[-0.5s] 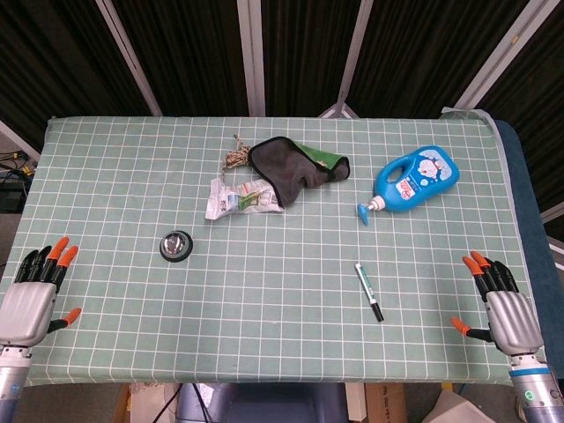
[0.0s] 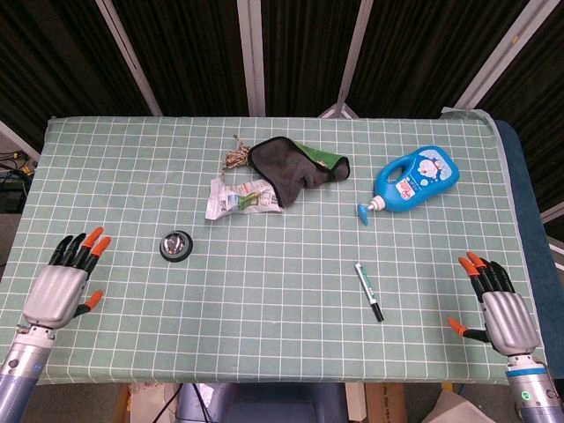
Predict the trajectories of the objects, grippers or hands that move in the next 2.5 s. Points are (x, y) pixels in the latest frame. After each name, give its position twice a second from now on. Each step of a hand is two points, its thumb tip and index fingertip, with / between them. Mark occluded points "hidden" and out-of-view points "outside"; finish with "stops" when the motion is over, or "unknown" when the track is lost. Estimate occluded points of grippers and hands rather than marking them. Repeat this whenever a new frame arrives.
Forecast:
left hand: (100, 292)/(108, 238) (150, 270)/(171, 234) (152, 271)/(173, 236) (152, 271)/(173, 235) (150, 261)/(162, 208) (70, 303)/(60, 240)

